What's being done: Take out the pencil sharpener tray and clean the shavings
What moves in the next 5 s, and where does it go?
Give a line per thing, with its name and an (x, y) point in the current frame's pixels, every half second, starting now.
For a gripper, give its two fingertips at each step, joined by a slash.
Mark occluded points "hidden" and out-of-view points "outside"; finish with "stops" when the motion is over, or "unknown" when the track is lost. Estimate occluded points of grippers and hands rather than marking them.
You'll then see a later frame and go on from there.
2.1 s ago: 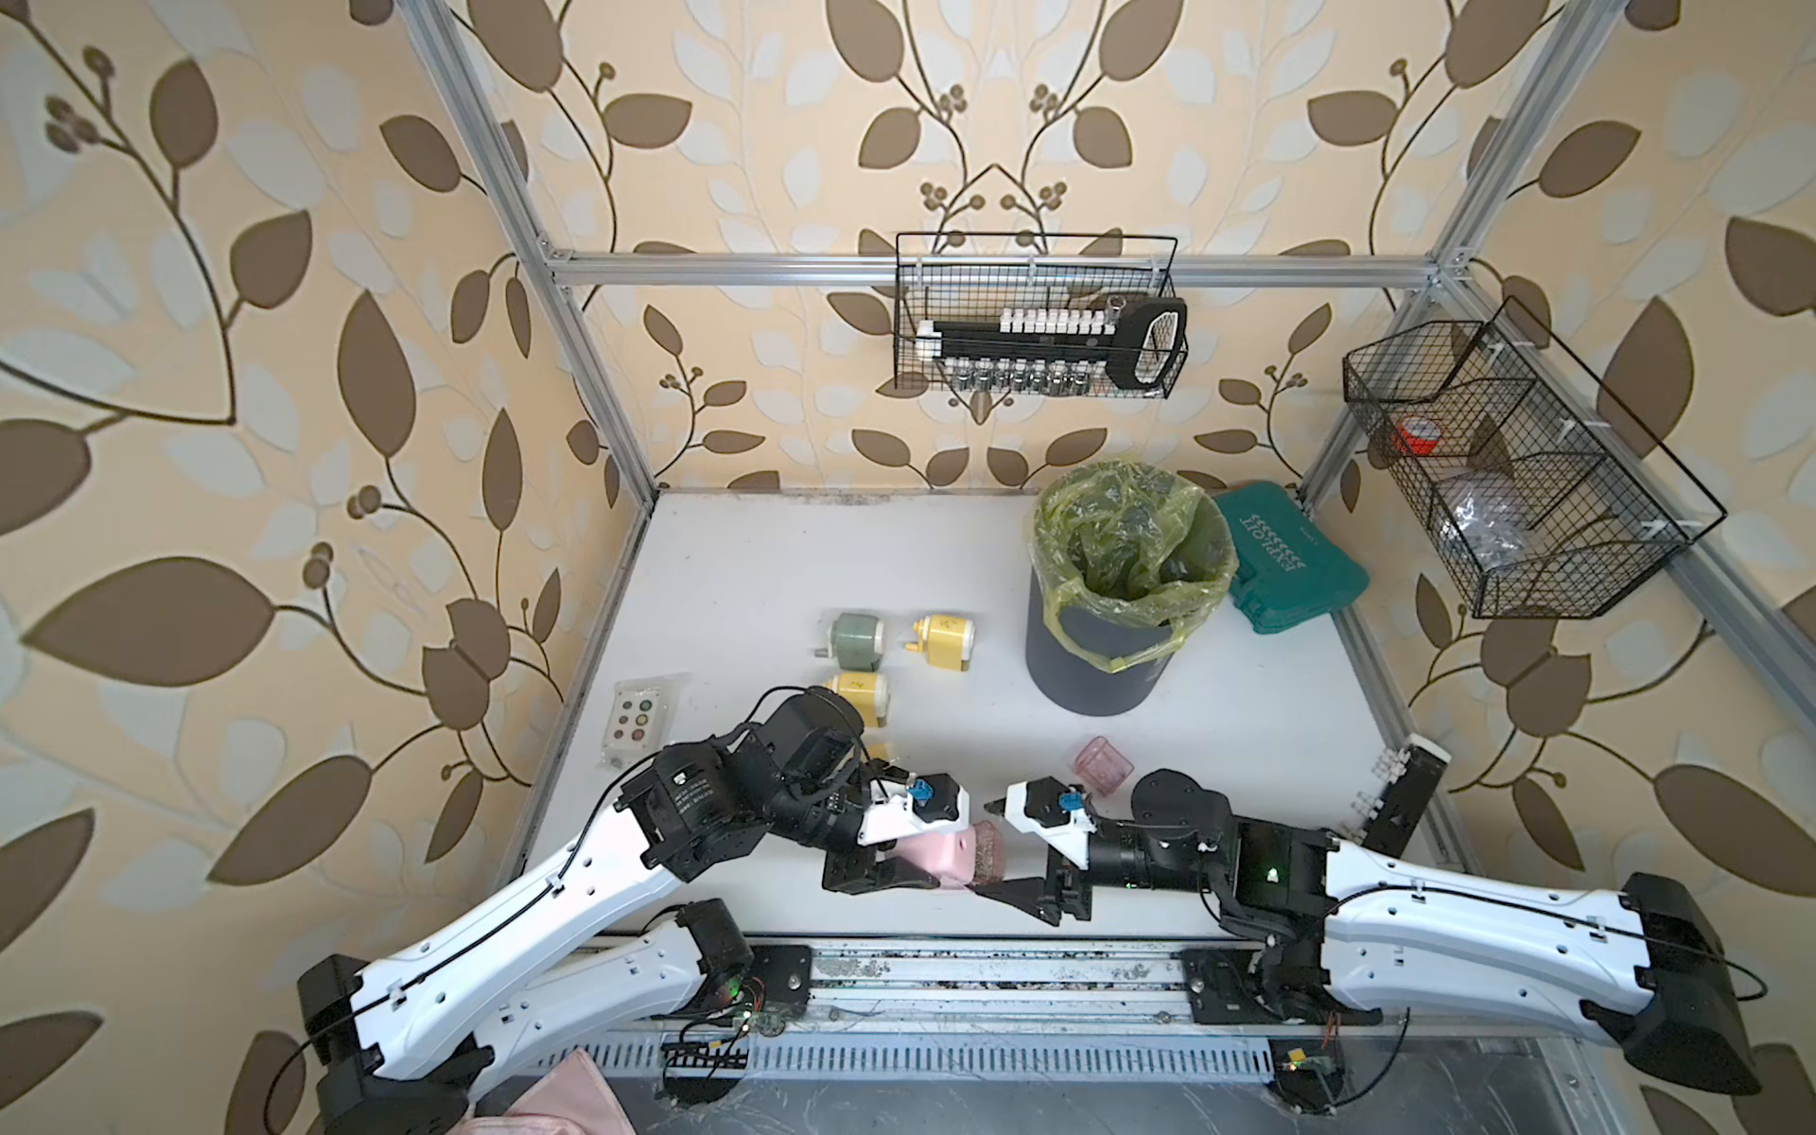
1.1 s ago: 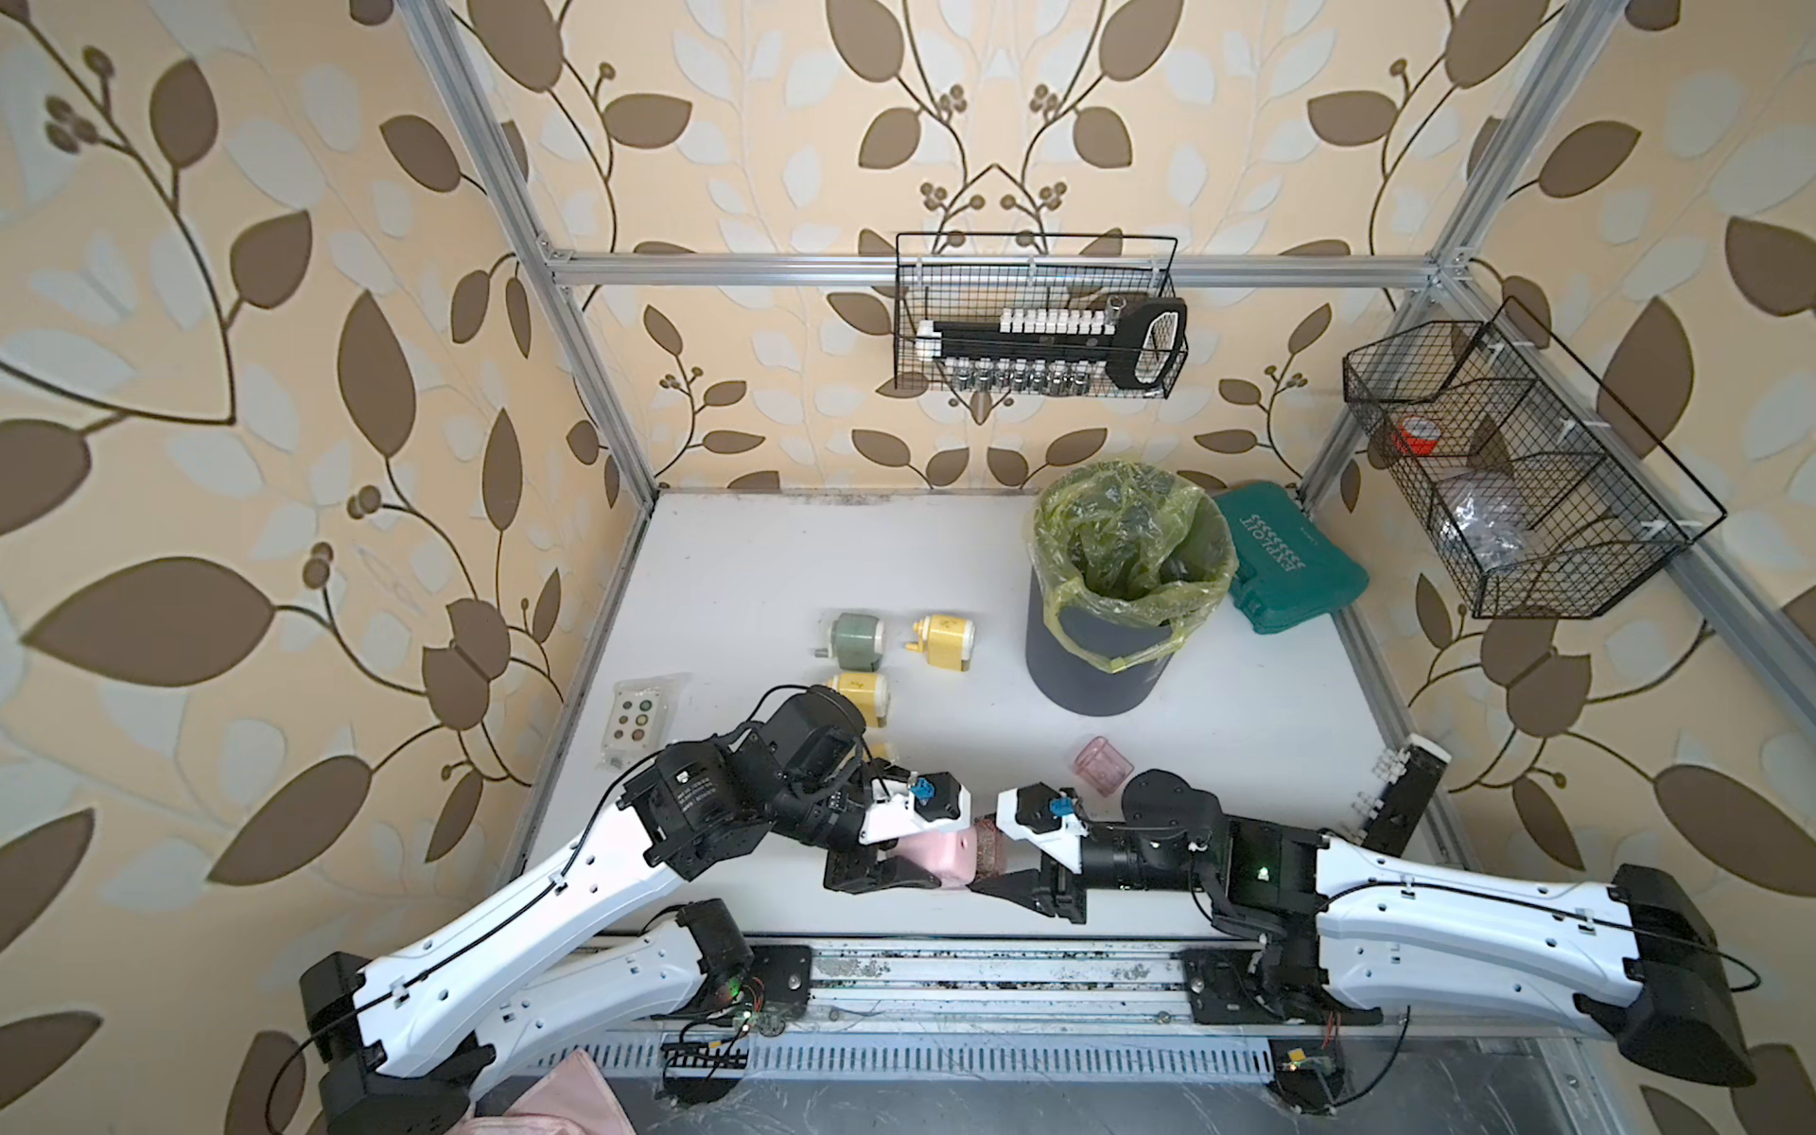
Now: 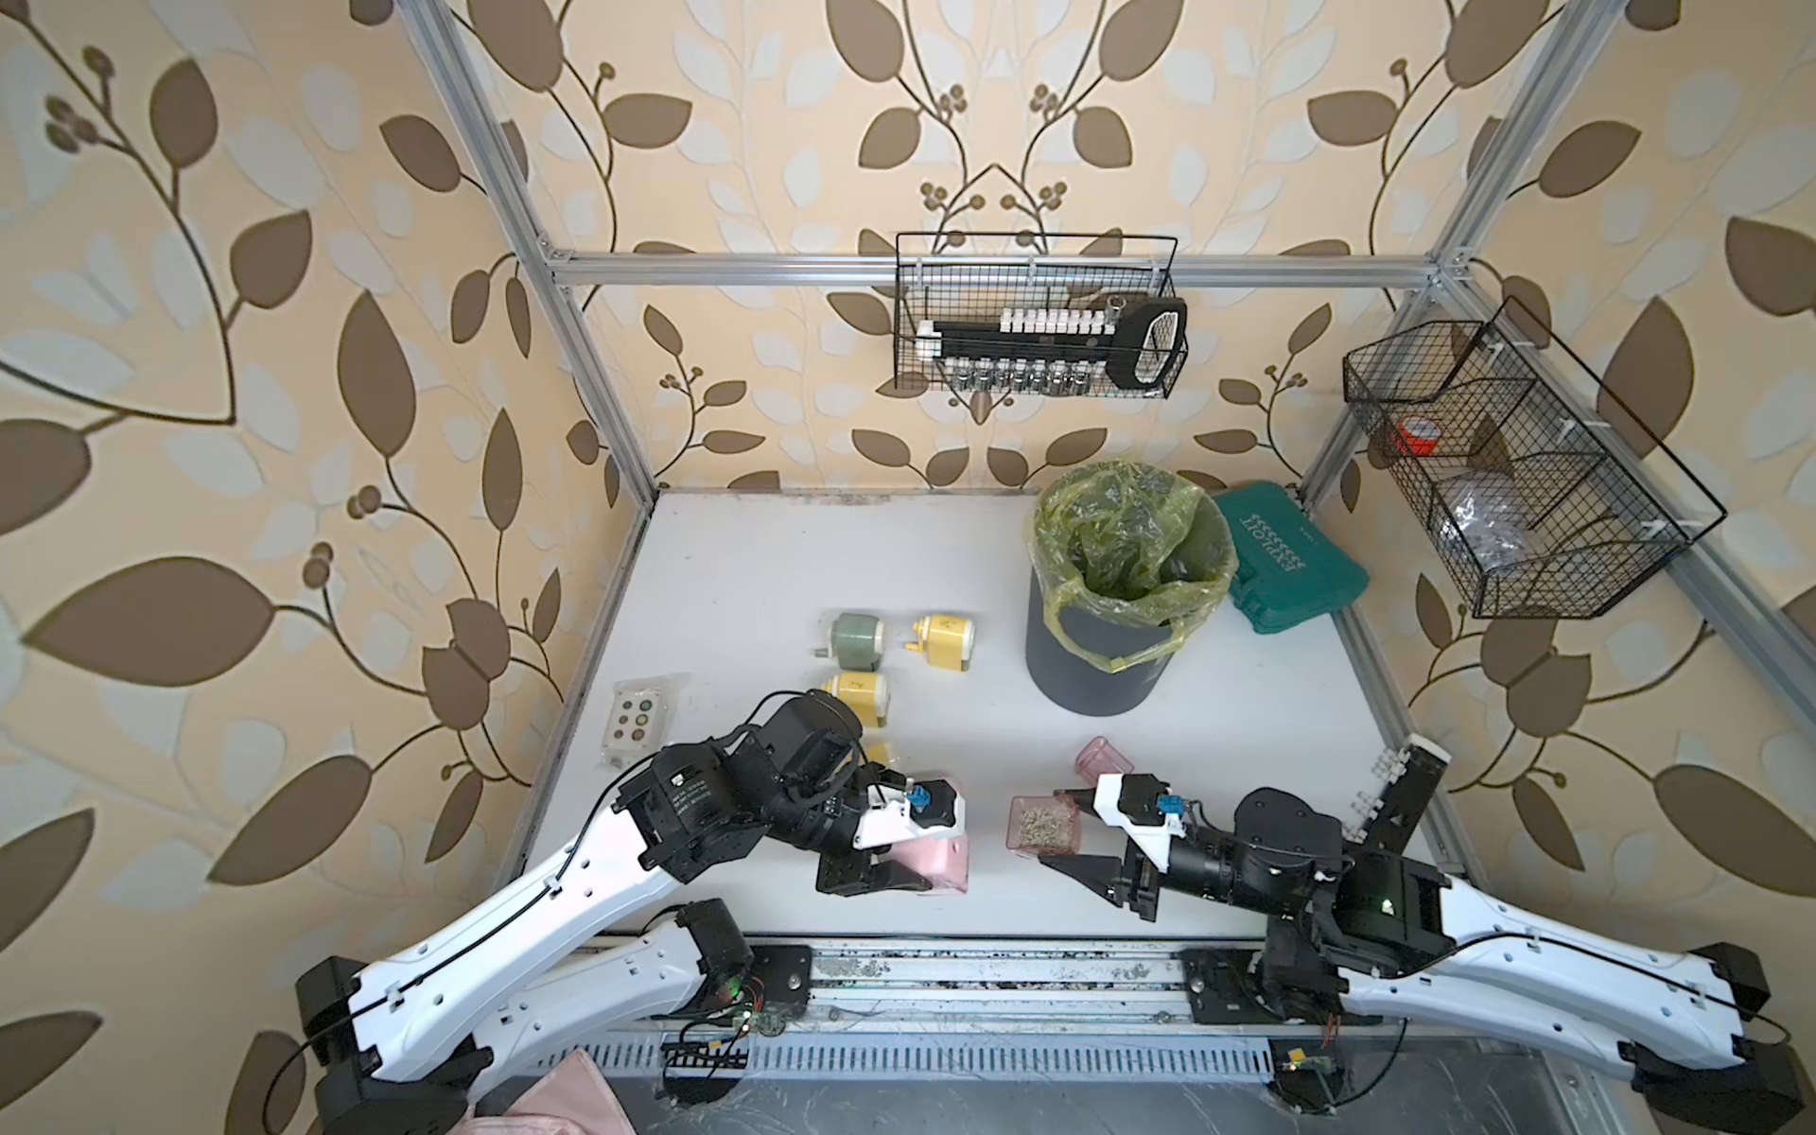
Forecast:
pink pencil sharpener: (928, 854) (926, 856) (923, 859) (926, 858) (938, 844) (949, 834) (952, 802) (934, 729) stops
translucent pink shavings tray: (1041, 823) (1120, 599) (1141, 514) (1128, 518) (1131, 516) (1159, 515) (1157, 524) (1227, 567) (1274, 683) (1224, 731) (1173, 751)
left gripper: (934, 885)/(939, 823) (931, 885)/(937, 825) (929, 887)/(934, 828) (932, 886)/(940, 826) (941, 872)/(949, 813) (951, 860)/(960, 803) (953, 827)/(961, 774) (942, 751)/(947, 705) stops
right gripper: (1039, 857)/(1056, 794) (1110, 631)/(1109, 593) (1146, 543)/(1134, 495) (1137, 548)/(1132, 490) (1136, 554)/(1146, 493) (1159, 557)/(1176, 492) (1158, 559)/(1172, 504) (1218, 595)/(1226, 556) (1261, 704)/(1262, 664) (1215, 749)/(1218, 716) (1161, 764)/(1159, 729)

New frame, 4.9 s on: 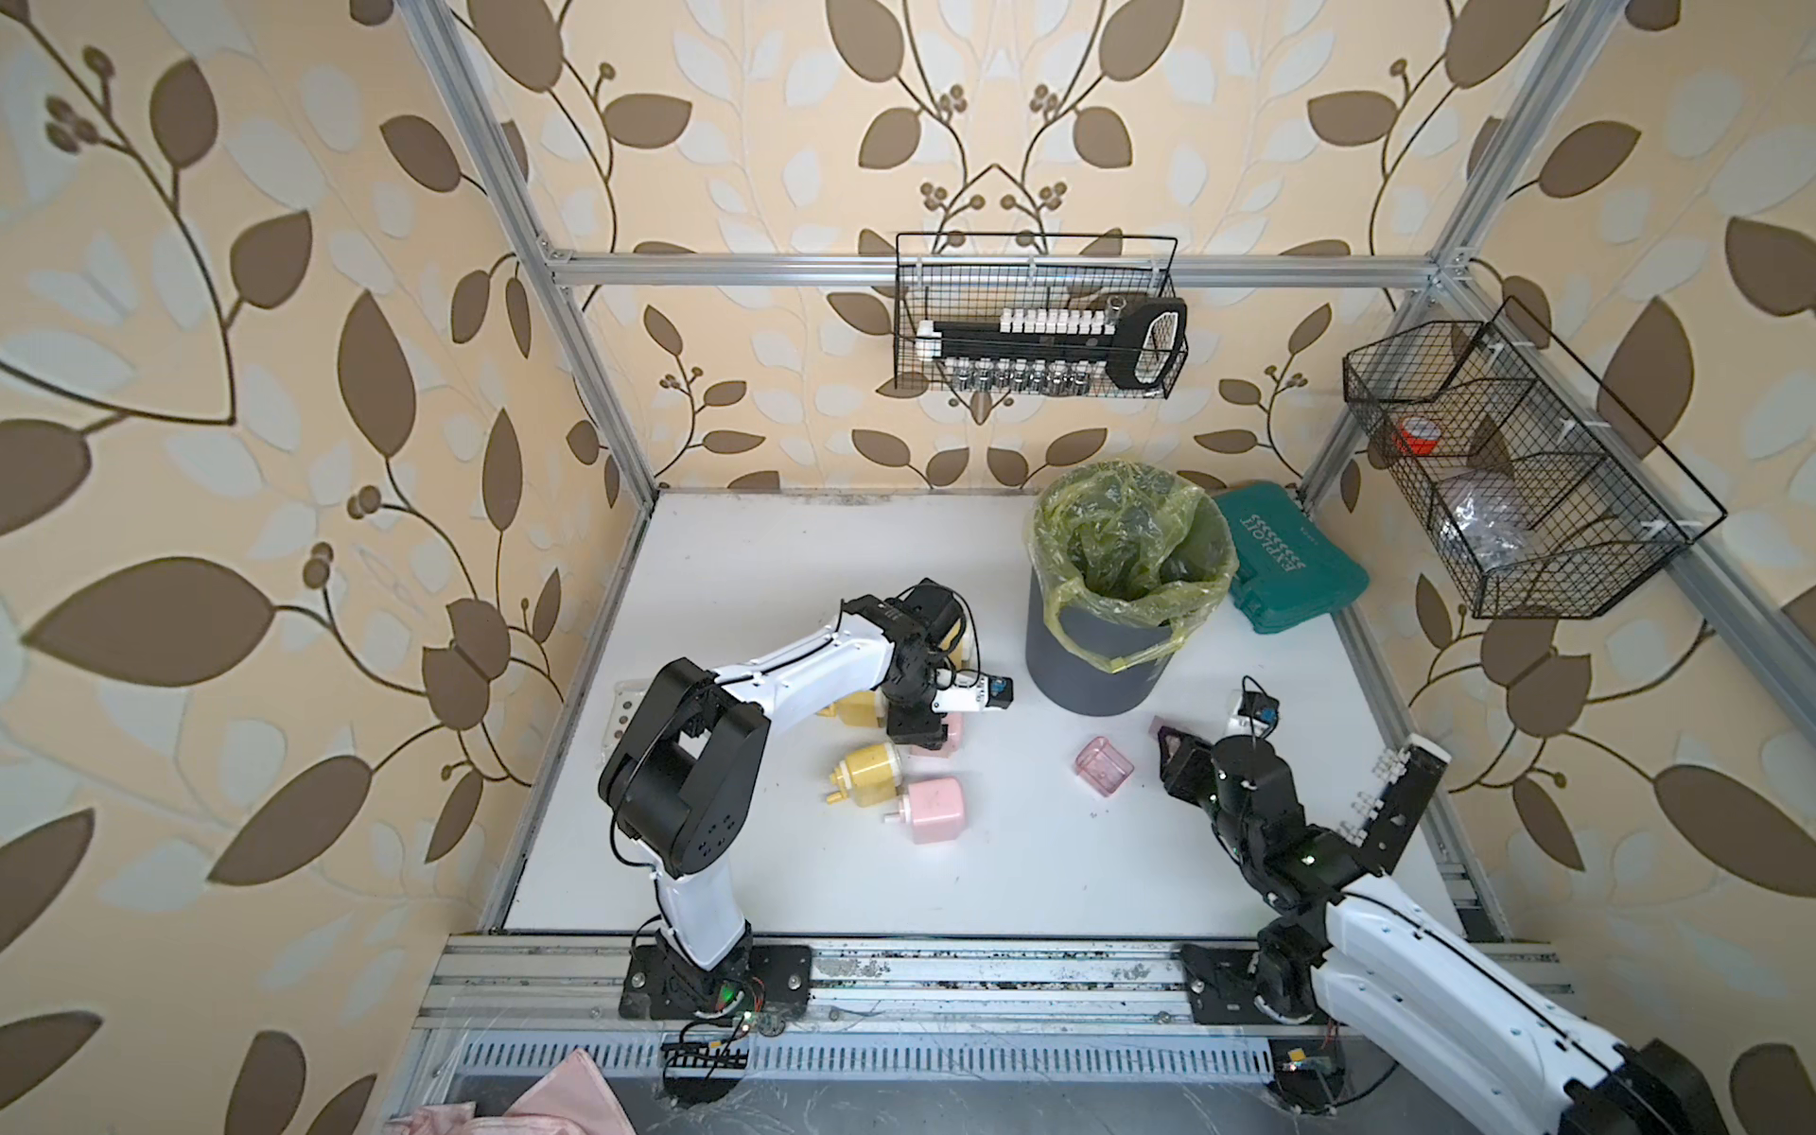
yellow pencil sharpener: (942, 641) (942, 641) (942, 641) (942, 641) (942, 641) (942, 641) (942, 641) (948, 638) (931, 619) (925, 752) (934, 775)
translucent yellow shavings tray: (956, 641) (956, 641) (956, 641) (956, 641) (956, 641) (956, 641) (956, 641) (962, 638) (948, 621) (945, 755) (953, 777)
left gripper: (948, 743)/(950, 701) (950, 749)/(950, 690) (962, 681)/(948, 619) (948, 667)/(948, 610) (952, 653)/(952, 601) (952, 655)/(955, 608) (950, 661)/(956, 619) (953, 655)/(959, 616) (936, 644)/(939, 596) (928, 777)/(939, 724) (939, 800)/(948, 746)
right gripper: (1163, 763)/(1161, 729) (1144, 772)/(1149, 729) (1144, 755)/(1158, 704) (1183, 721)/(1189, 658) (1178, 716)/(1177, 651) (1174, 720)/(1165, 654) (1169, 726)/(1152, 658) (1166, 732)/(1146, 667) (1163, 718)/(1124, 655) (1019, 800)/(1061, 729) (973, 809)/(1007, 721)

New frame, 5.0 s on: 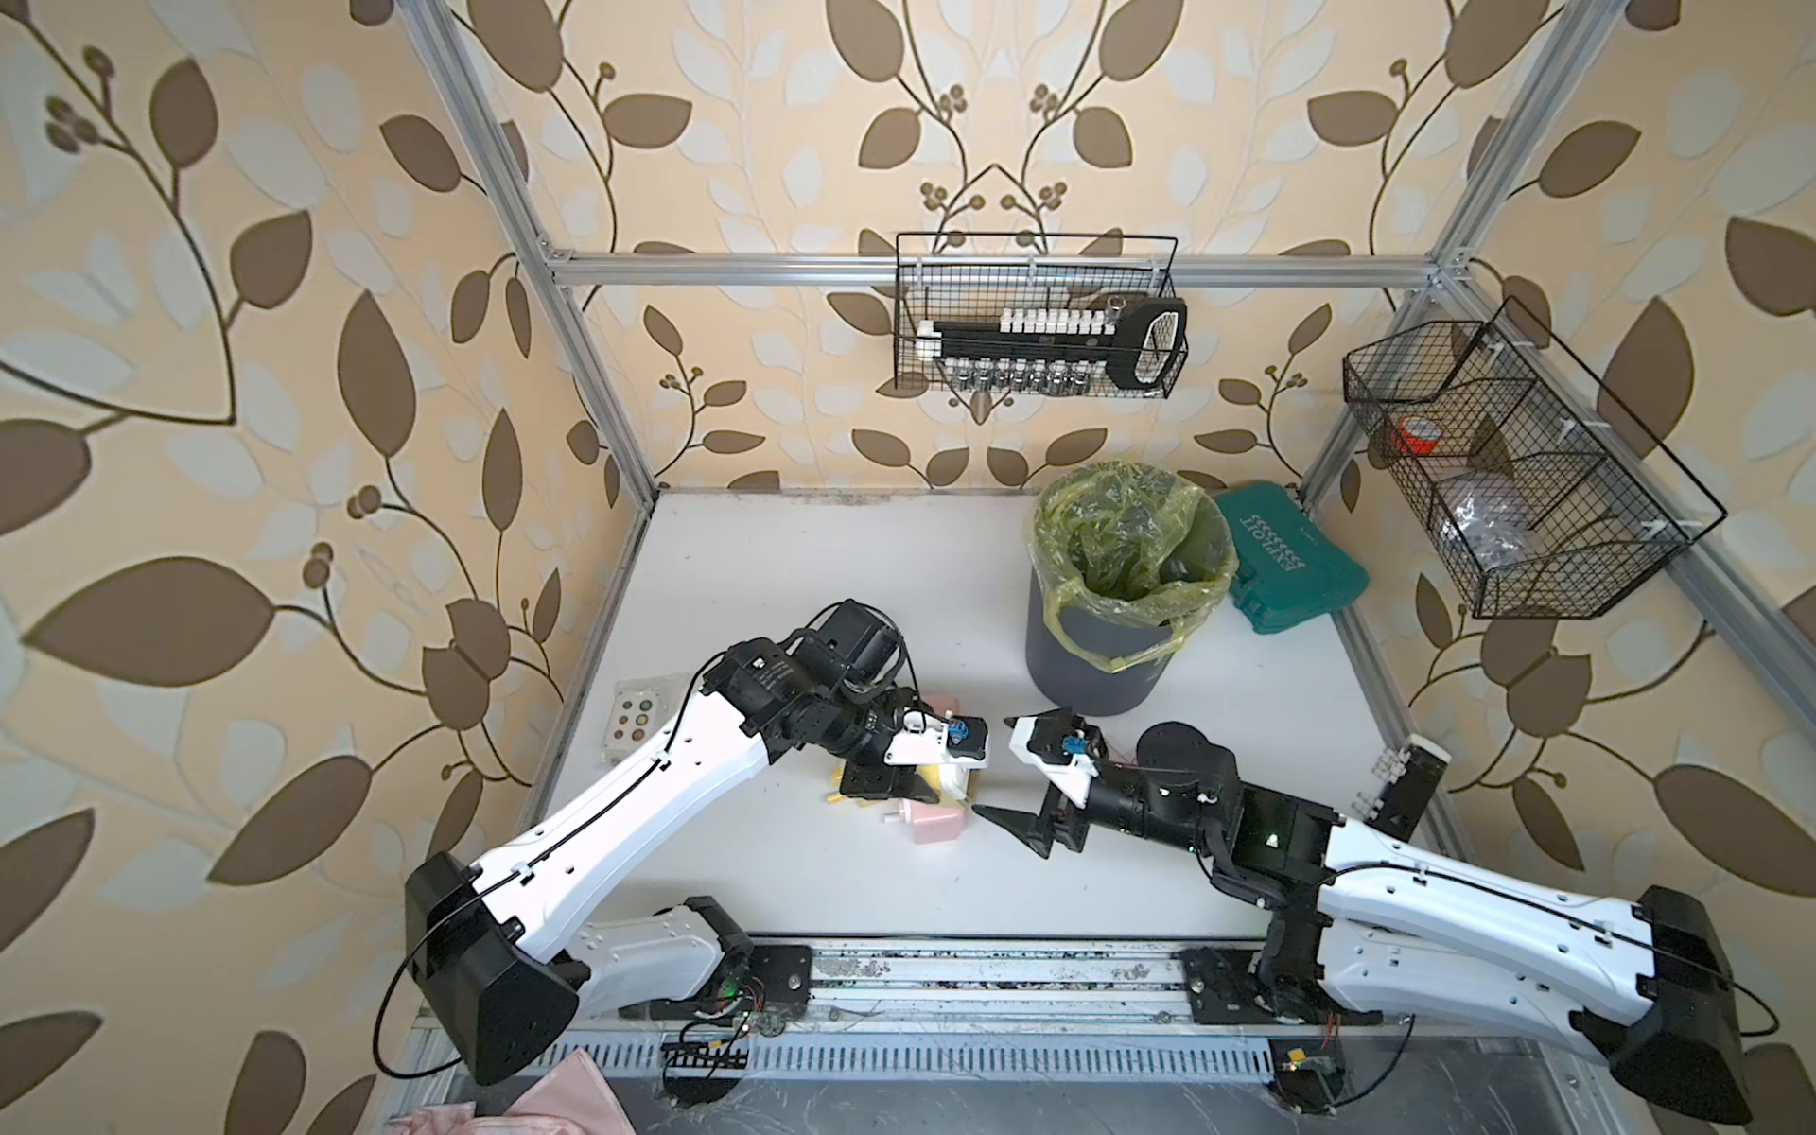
yellow pencil sharpener: (934, 775) (941, 777) (947, 782) (949, 787) (950, 792) (953, 794) (956, 797) (960, 798) (968, 800) (979, 802) (987, 806)
translucent yellow shavings tray: (953, 777) (961, 780) (966, 785) (969, 790) (970, 794) (973, 797) (976, 800) (980, 801) (987, 804) (1000, 807) (1010, 812)
left gripper: (939, 800)/(948, 746) (944, 803)/(955, 749) (949, 805)/(961, 754) (953, 810)/(963, 759) (956, 814)/(965, 763) (959, 817)/(968, 766) (962, 823)/(970, 769) (966, 824)/(974, 770) (973, 827)/(982, 772) (985, 830)/(994, 773) (993, 834)/(1002, 777)
right gripper: (973, 809)/(1007, 721) (966, 818)/(998, 737) (967, 822)/(998, 743) (973, 824)/(1001, 751) (979, 826)/(1004, 760) (979, 826)/(1004, 766) (982, 829)/(1007, 769) (986, 830)/(1010, 770) (994, 833)/(1019, 776) (1008, 836)/(1030, 785) (1019, 840)/(1039, 789)

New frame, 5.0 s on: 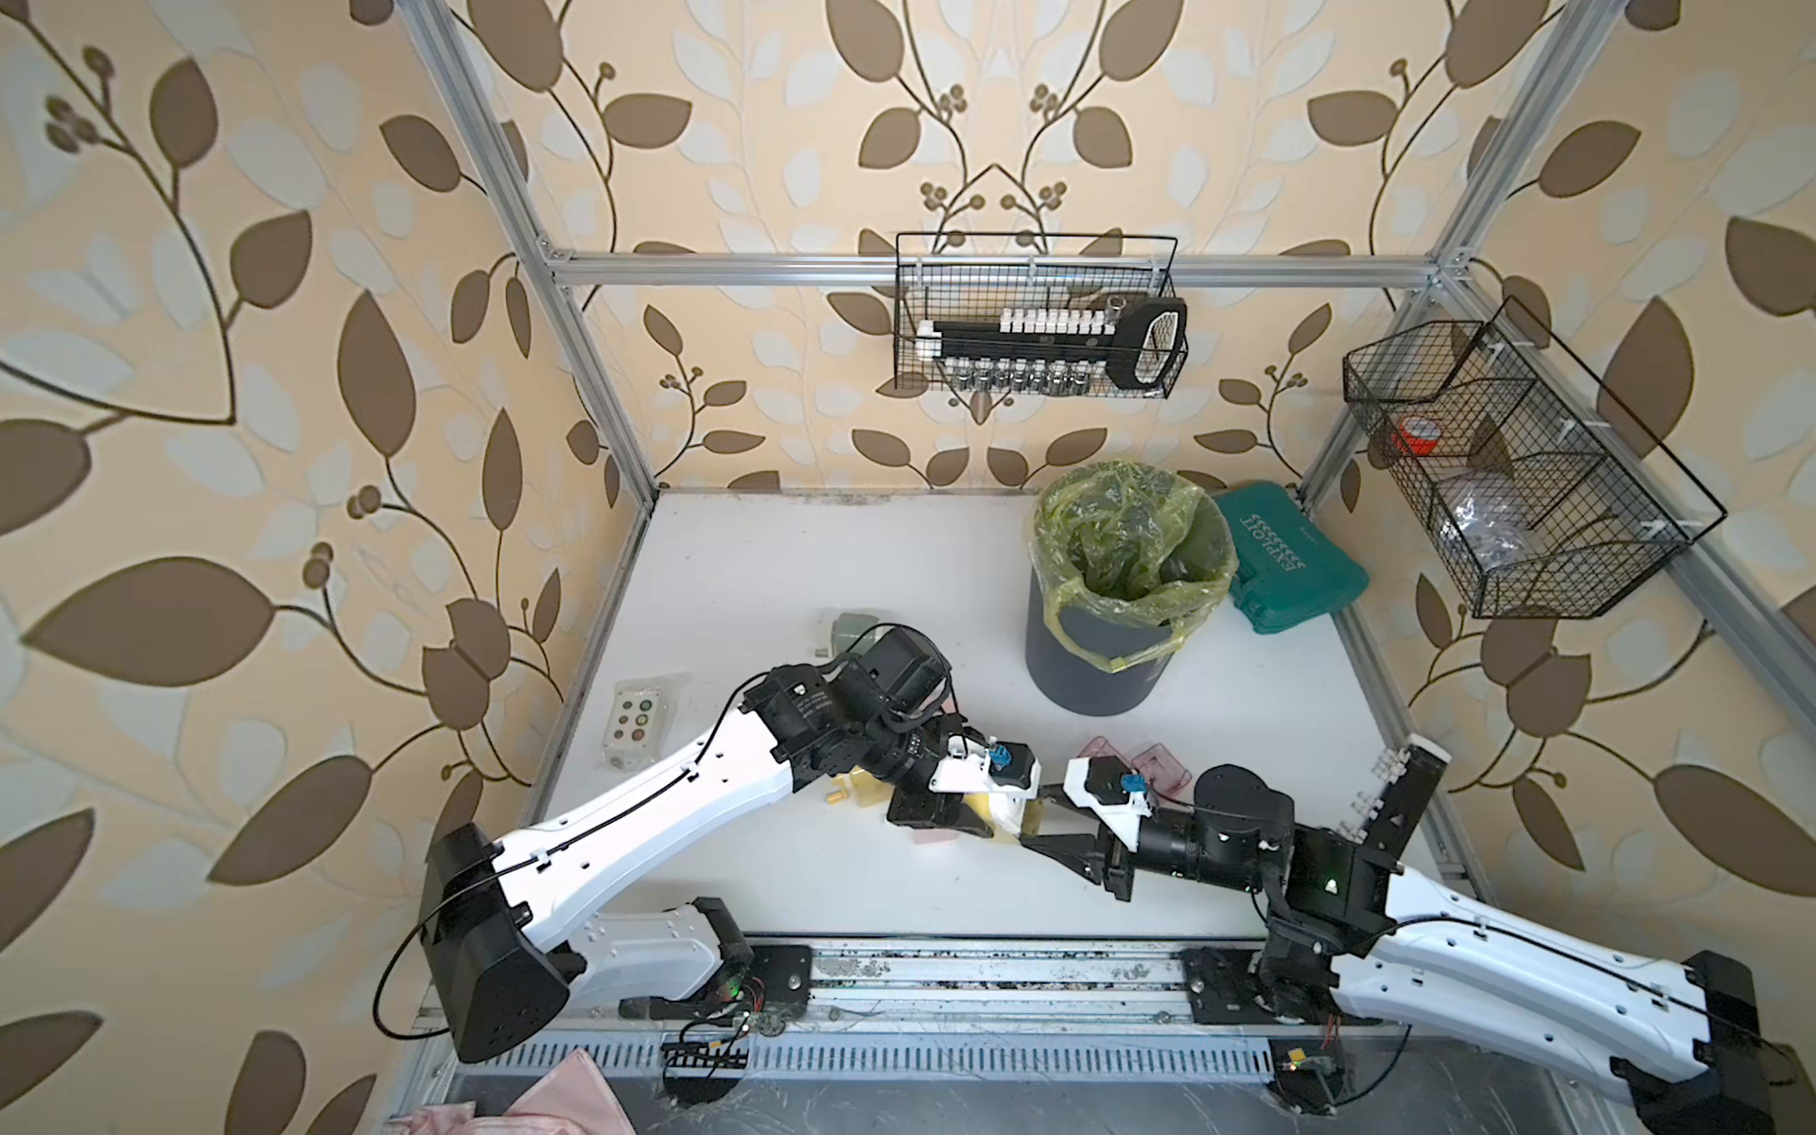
right gripper: (1019, 840)/(1039, 789) (1017, 844)/(1037, 783) (1016, 848)/(1036, 777) (996, 856)/(1016, 781) (987, 857)/(1006, 786) (985, 848)/(1004, 792) (996, 848)/(1013, 794) (1004, 851)/(1024, 797) (996, 858)/(1017, 792) (987, 865)/(1010, 786) (985, 848)/(1004, 794)

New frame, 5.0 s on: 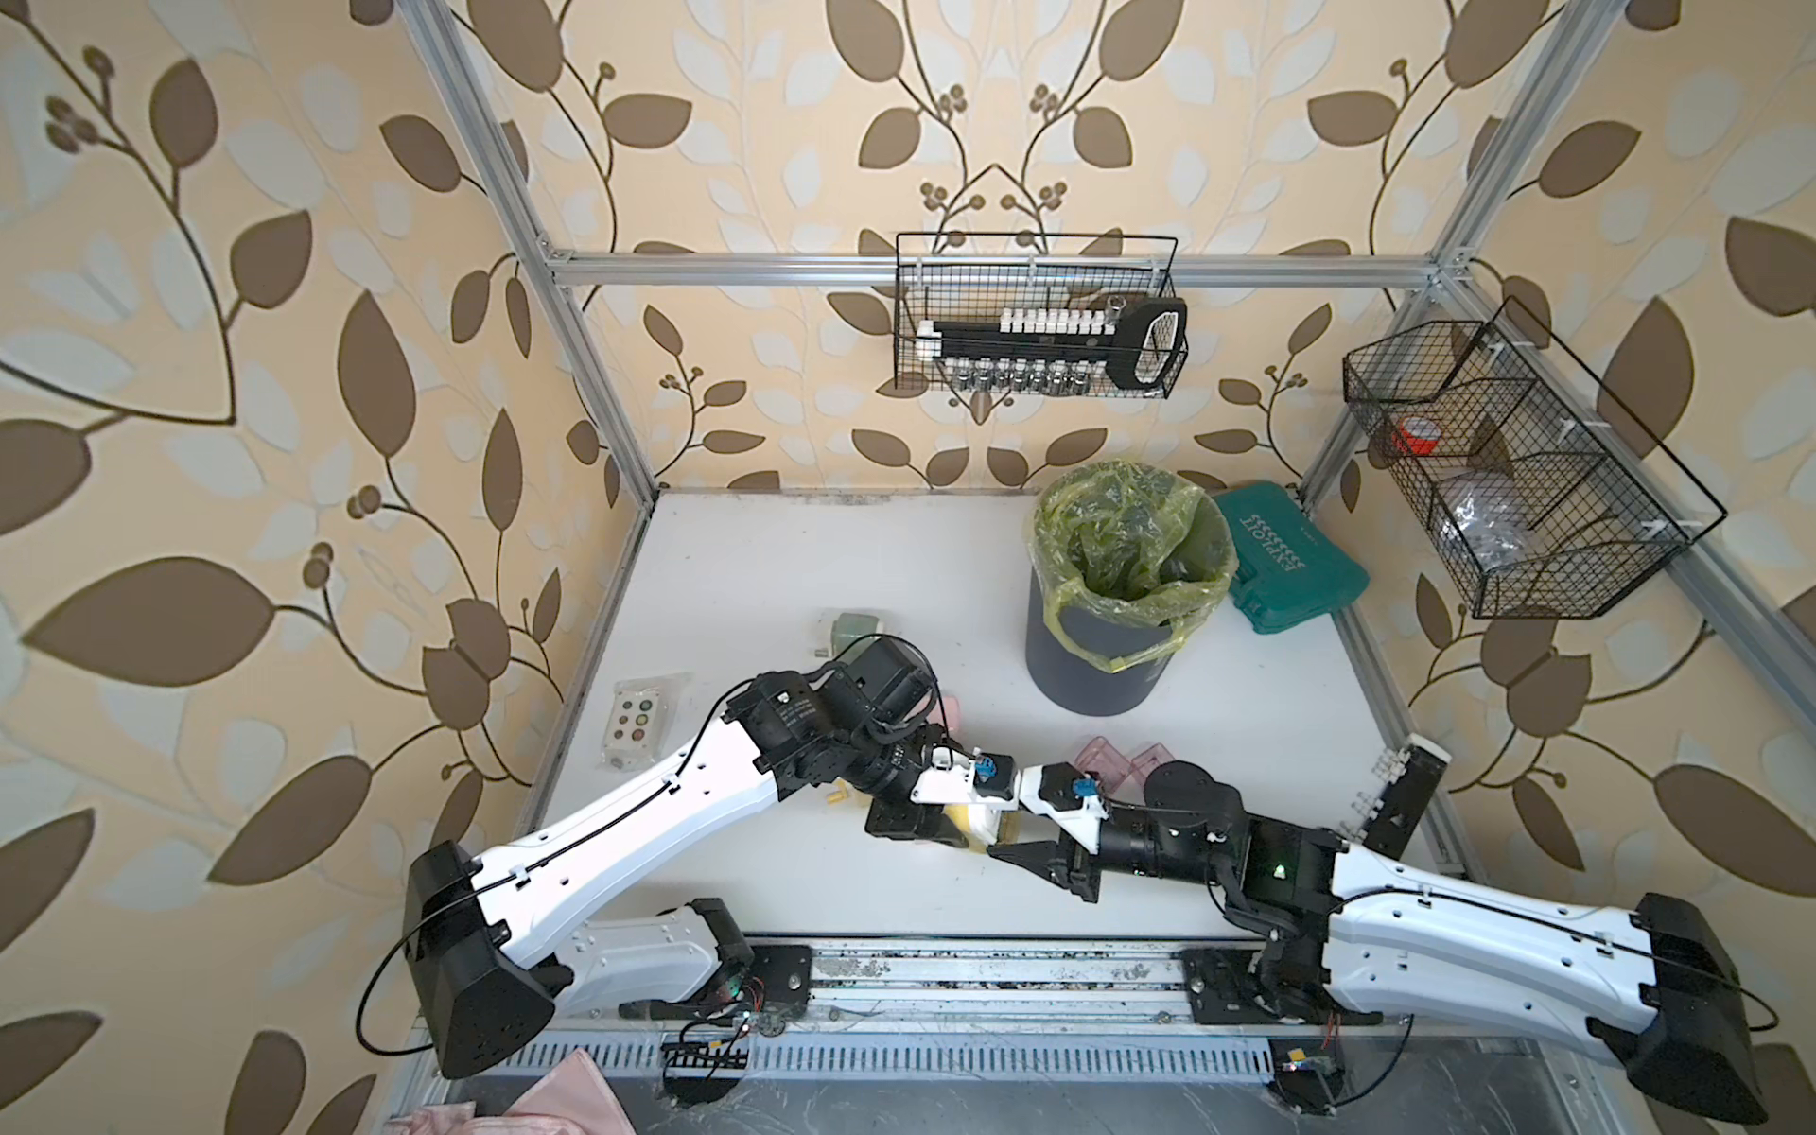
yellow pencil sharpener: (968, 814) (970, 814) (980, 818) (979, 820) (968, 821) (957, 827) (946, 837) (936, 849) stops
translucent yellow shavings tray: (990, 820) (996, 820) (1012, 823) (1024, 821) (1041, 811) (1057, 754) (1091, 611) (1128, 546) (1147, 507) (1144, 513) (1138, 526)
left gripper: (970, 843)/(982, 786) (973, 846)/(985, 786) (983, 846)/(994, 790) (982, 848)/(993, 792) (971, 846)/(982, 793) (960, 850)/(971, 799) (948, 859)/(960, 808) (938, 872)/(950, 820) stops
right gripper: (985, 848)/(1004, 794) (990, 851)/(1010, 794) (1007, 852)/(1027, 797) (1018, 853)/(1038, 797) (1035, 842)/(1059, 789) (1048, 785)/(1079, 737) (1073, 644)/(1110, 604) (1132, 571)/(1128, 533) (1157, 543)/(1154, 494) (1148, 552)/(1157, 496) (1145, 561)/(1154, 504)

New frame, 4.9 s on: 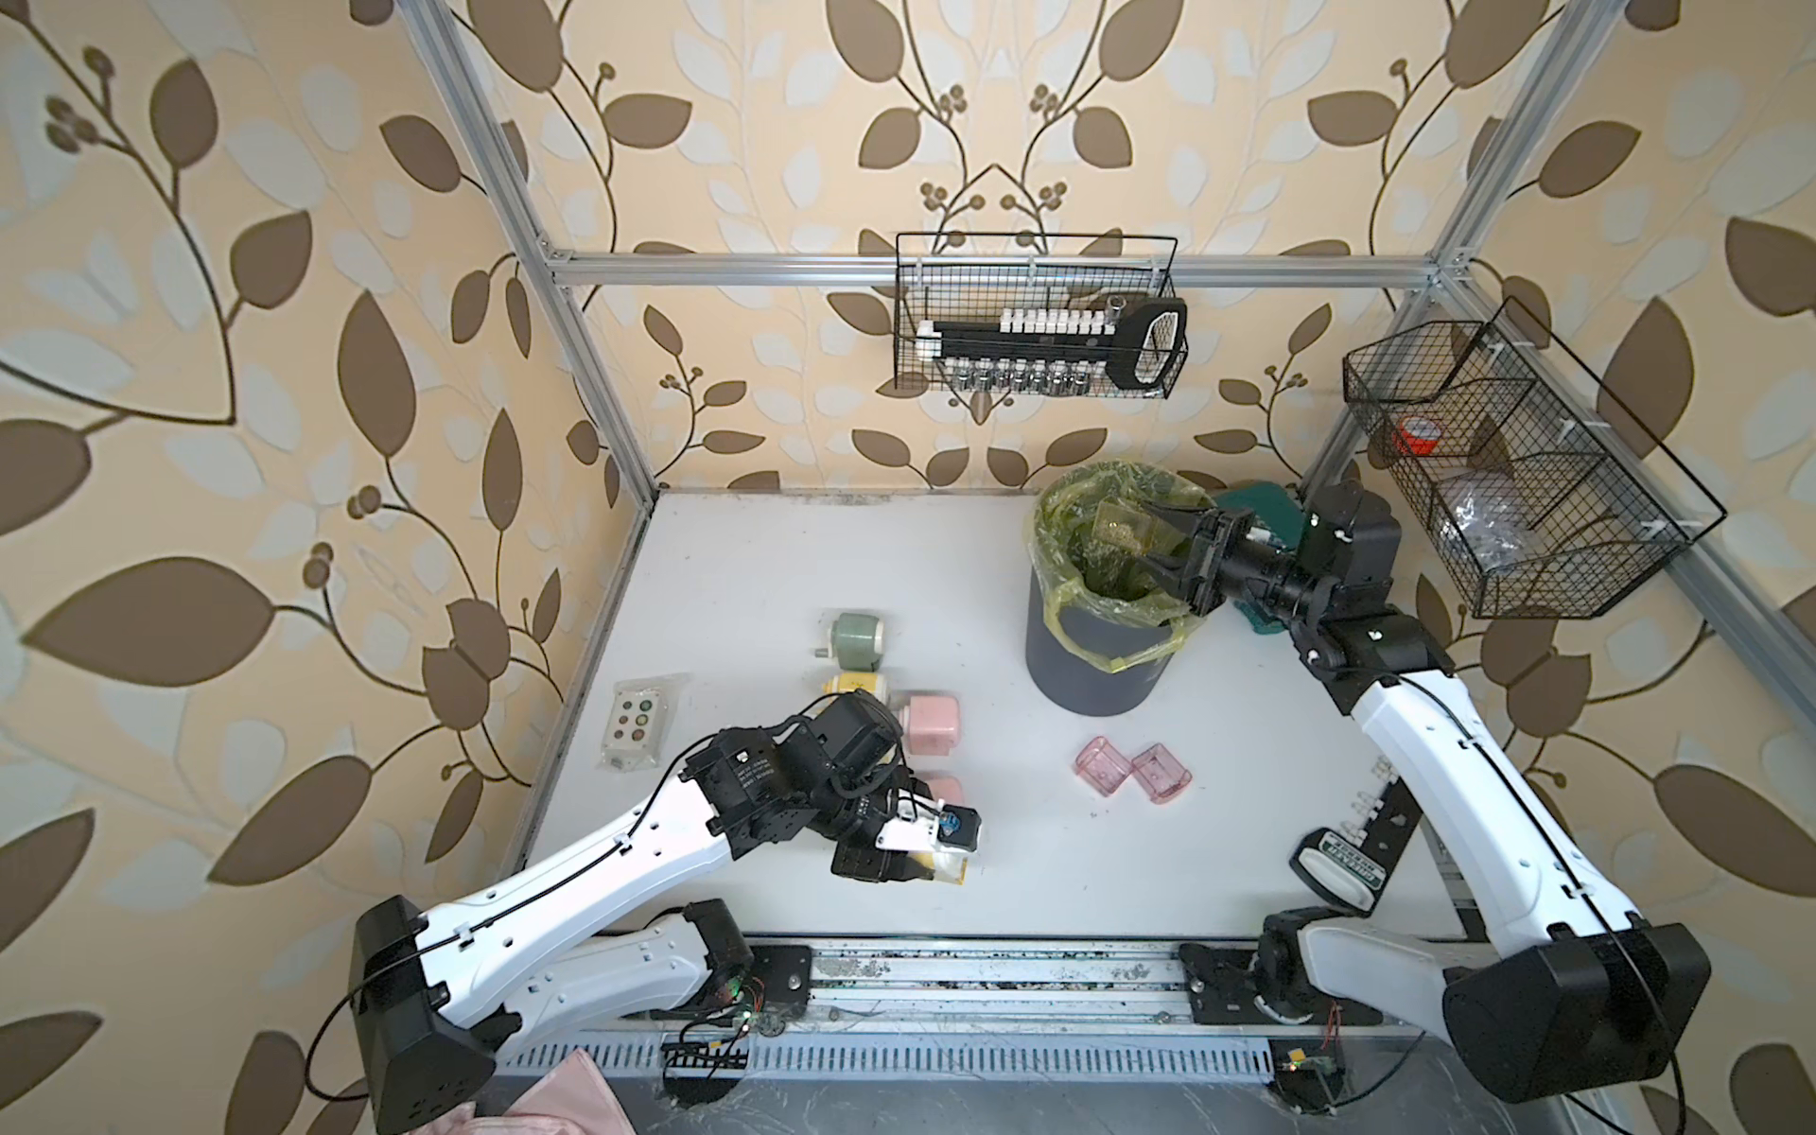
yellow pencil sharpener: (928, 854) (931, 851) (935, 849) (941, 846) (947, 834) (949, 729) (945, 649) (937, 649) stops
translucent yellow shavings tray: (1135, 528) (1152, 519) (1154, 522) (1146, 522) (1173, 511) (1180, 591) (1167, 685) (1151, 726) (1149, 730) (1182, 721) (1221, 717)
left gripper: (934, 877)/(942, 826) (934, 874)/(945, 823) (938, 872)/(950, 821) (942, 867)/(955, 818) (947, 854)/(961, 806) (953, 751)/(960, 701) (951, 672)/(957, 622) (943, 670)/(954, 626) (937, 672)/(949, 629) (948, 681)/(956, 631) (960, 684)/(964, 629)
right gripper: (1141, 562)/(1149, 505) (1161, 559)/(1172, 499) (1161, 561)/(1174, 504) (1156, 557)/(1163, 498) (1189, 543)/(1188, 490) (1186, 619)/(1203, 582) (1164, 708)/(1196, 679) (1146, 746)/(1178, 715) (1144, 747)/(1175, 716) (1173, 733)/(1207, 711) (1209, 723)/(1246, 712)

